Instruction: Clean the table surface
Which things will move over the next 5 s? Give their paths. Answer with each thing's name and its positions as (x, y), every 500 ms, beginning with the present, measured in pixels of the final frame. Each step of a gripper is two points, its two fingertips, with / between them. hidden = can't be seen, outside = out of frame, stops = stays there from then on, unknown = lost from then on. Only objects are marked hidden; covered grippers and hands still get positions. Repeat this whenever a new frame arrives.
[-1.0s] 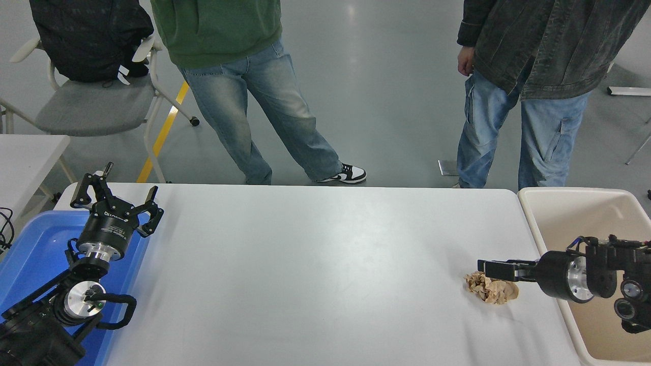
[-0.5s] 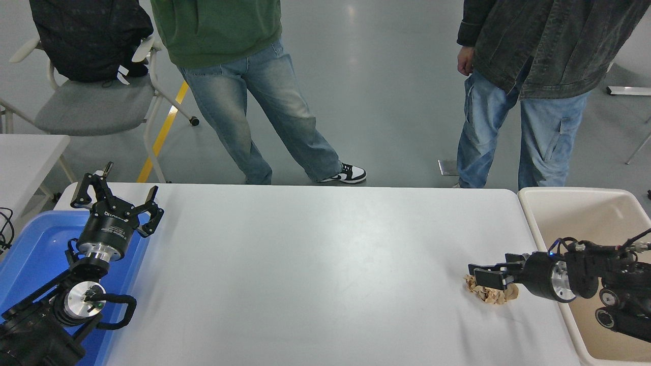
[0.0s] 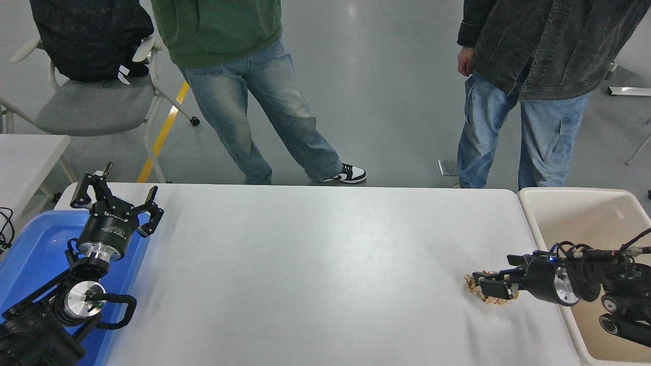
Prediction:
crumpled brown paper ball: (491, 288) (490, 286) (490, 285) (490, 285) (490, 284) (493, 281) (494, 282) (489, 276) (478, 256) (494, 238) (531, 206)
robot's right gripper: (471, 281)/(501, 264) (475, 287)/(505, 267) (474, 291)/(503, 272) (472, 291)/(502, 273) (471, 294)/(501, 276) (473, 289)/(500, 275) (484, 287)/(484, 287) (481, 283)/(481, 283) (470, 265)/(470, 265) (486, 246)/(486, 246) (520, 204)/(520, 204)

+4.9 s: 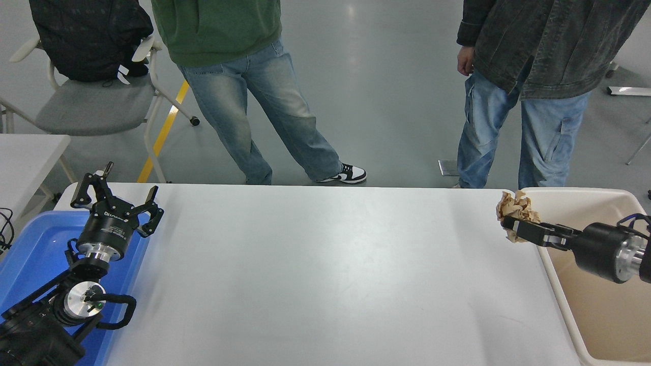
crumpled brown paper ball: (518, 215) (571, 181) (611, 191) (623, 229) (625, 258) (633, 261) hidden hidden hidden hidden hidden
robot's right gripper: (511, 215)/(511, 215) (560, 181)/(560, 181) (601, 192)/(601, 192) (613, 228)/(613, 228) (618, 257)/(618, 257) (623, 250)/(633, 274) (637, 241)/outside (641, 236)/outside (649, 218)/outside (605, 163)/(575, 197) (559, 138)/(518, 167)

